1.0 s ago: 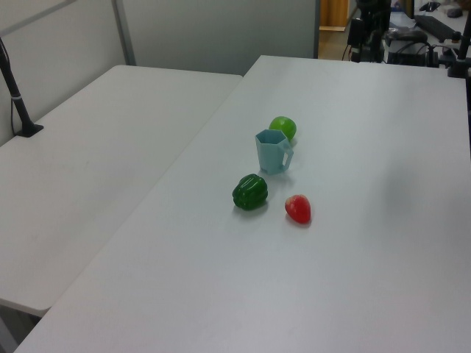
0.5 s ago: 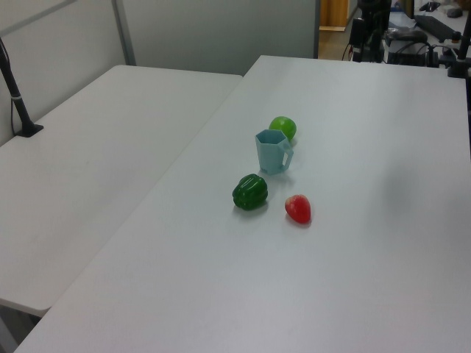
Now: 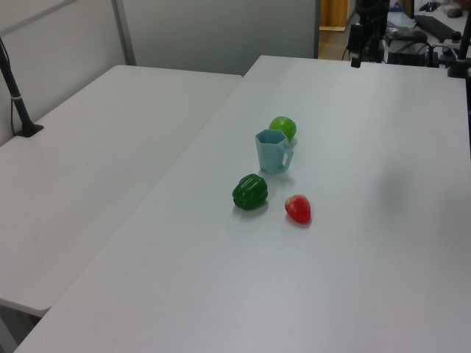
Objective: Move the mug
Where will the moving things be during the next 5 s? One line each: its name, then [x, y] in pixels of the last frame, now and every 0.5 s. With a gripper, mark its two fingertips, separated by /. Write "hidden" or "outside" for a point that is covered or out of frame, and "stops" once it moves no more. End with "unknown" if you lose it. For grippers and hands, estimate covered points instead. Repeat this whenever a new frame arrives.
light blue hexagonal mug: [274, 152] [274, 152] [274, 152] [274, 152] [274, 152] [274, 152] [273, 152] [275, 146] [284, 124] [329, 120] [346, 143]
gripper: [371, 57]/[355, 67] [338, 89]/[323, 102] [309, 134]/[288, 147] [301, 150]/[277, 160] [299, 156]/[276, 166] [296, 156]/[278, 164] [290, 157]/[280, 162] [287, 154]/[280, 157] [300, 130]/[294, 134] [349, 121]/[344, 125] [369, 146]/[364, 151]

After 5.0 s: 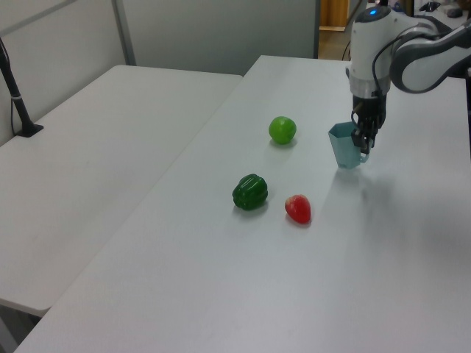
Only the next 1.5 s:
gripper: [369, 147]/[364, 153] [370, 152]/[363, 161] [366, 119]/[349, 137] [363, 62]/[344, 74]

